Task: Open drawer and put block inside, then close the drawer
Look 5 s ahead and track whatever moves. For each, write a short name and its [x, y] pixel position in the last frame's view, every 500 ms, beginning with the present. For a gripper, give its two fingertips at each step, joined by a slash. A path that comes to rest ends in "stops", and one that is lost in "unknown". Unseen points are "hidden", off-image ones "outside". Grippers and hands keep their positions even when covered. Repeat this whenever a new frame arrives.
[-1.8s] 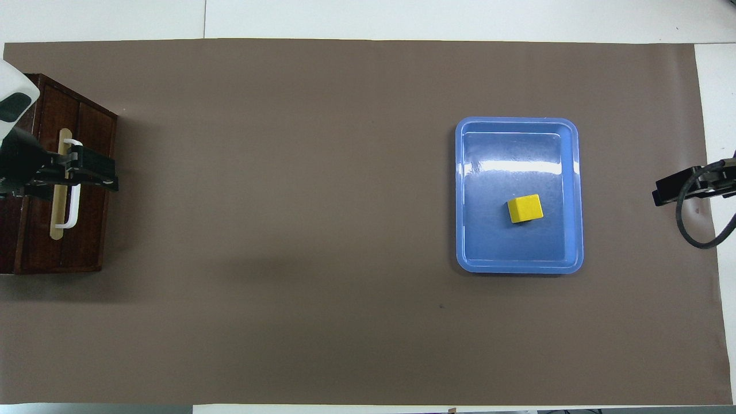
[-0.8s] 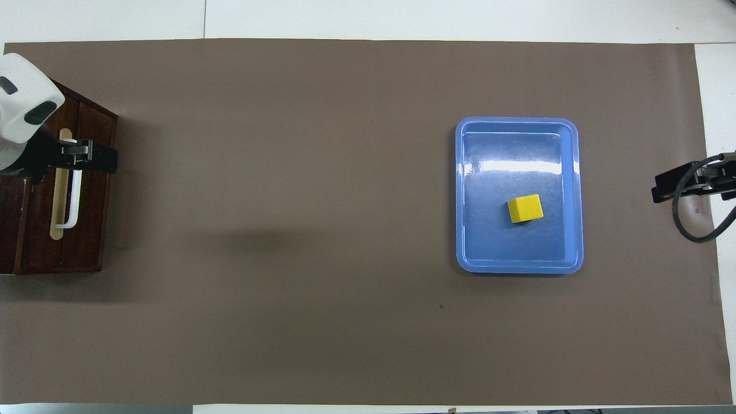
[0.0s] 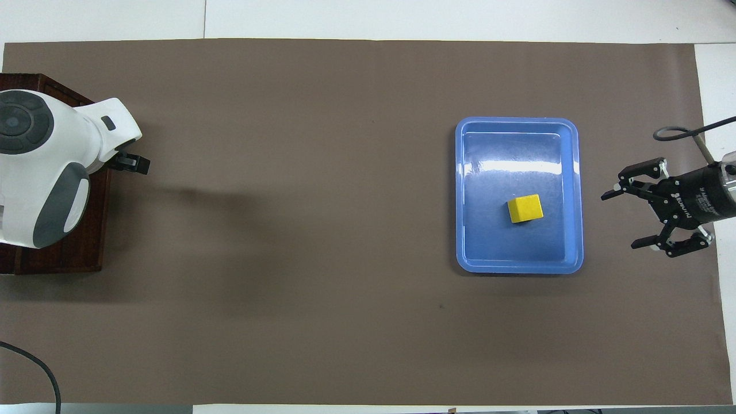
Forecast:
yellow block: [526, 208] [526, 208] [526, 208] [526, 208] [526, 208] [526, 208] [526, 209] [527, 202] [473, 180] [399, 186] [363, 193]
wooden drawer with white handle: [48, 181] [48, 181] [48, 181] [54, 181] [74, 181] [89, 181] stops
robot's left gripper: [137, 163]/[85, 151] [129, 167]/[78, 156] [122, 168]/[71, 156] [131, 174]/[82, 162] [201, 178]/[155, 169] [211, 181]/[163, 174] [207, 160]/[153, 168] [221, 155]/[181, 196] [248, 140]/[241, 196] [292, 144]/[301, 195] [335, 152]/[345, 202]
robot's right gripper: [633, 242]/[604, 198] [587, 242]/[573, 197] [564, 235]/[554, 193] [552, 231]/[542, 191] [540, 229]/[529, 189] [540, 228]/[529, 188] [536, 227]/[526, 191] [533, 215]/[526, 192] [492, 188]/[486, 161] [388, 200]/[384, 172] [370, 209]/[367, 180]

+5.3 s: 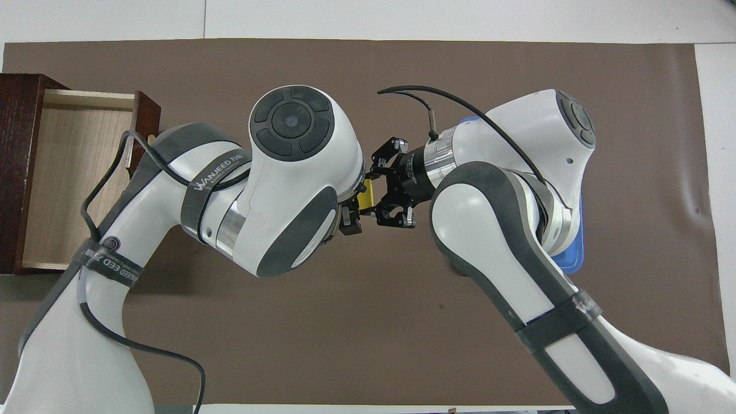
yellow block: [360, 193] [360, 192] [358, 191] [339, 186] [157, 142] [110, 172] [89, 189] [106, 190] hidden [69, 191] hidden
wooden drawer with white handle: [89, 181] [89, 181] [89, 181] [89, 181] [89, 181] [89, 181] [89, 181] [89, 181] [83, 181] [66, 181] [48, 181]
robot's left gripper: [345, 163]/[354, 213] [345, 171]/[352, 213] [347, 178]/[352, 207] [332, 172]/[335, 202] [156, 126]/[156, 158] [105, 154]/[103, 183] [85, 175]/[84, 202] [88, 156]/[83, 206] [169, 164]/[166, 211] [92, 158]/[85, 205] [66, 157]/[55, 204]
robot's right gripper: [364, 210]/[362, 181] [364, 208]/[362, 179] [365, 206]/[363, 177] [369, 211]/[369, 161] [423, 185]/[422, 133] [555, 191]/[524, 143] [674, 181]/[612, 172] [703, 176]/[637, 181] [697, 199]/[634, 194] stops

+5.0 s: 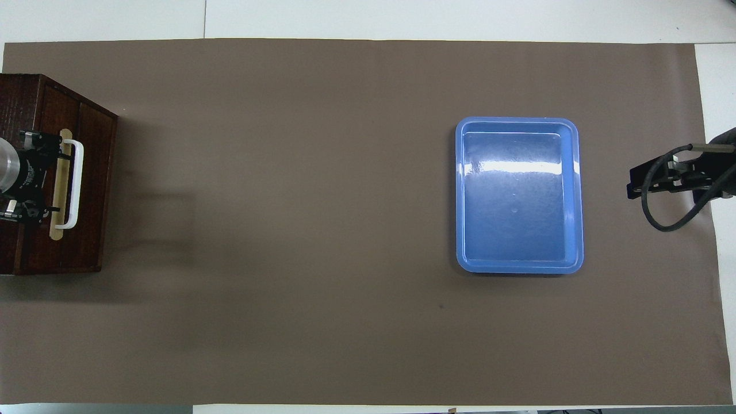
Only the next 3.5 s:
robot's left gripper: [66, 157]/[55, 204] [99, 187]/[41, 219] [131, 188]/[70, 202] [139, 191]/[76, 199] [115, 191]/[52, 201] [116, 192]/[53, 202] stops

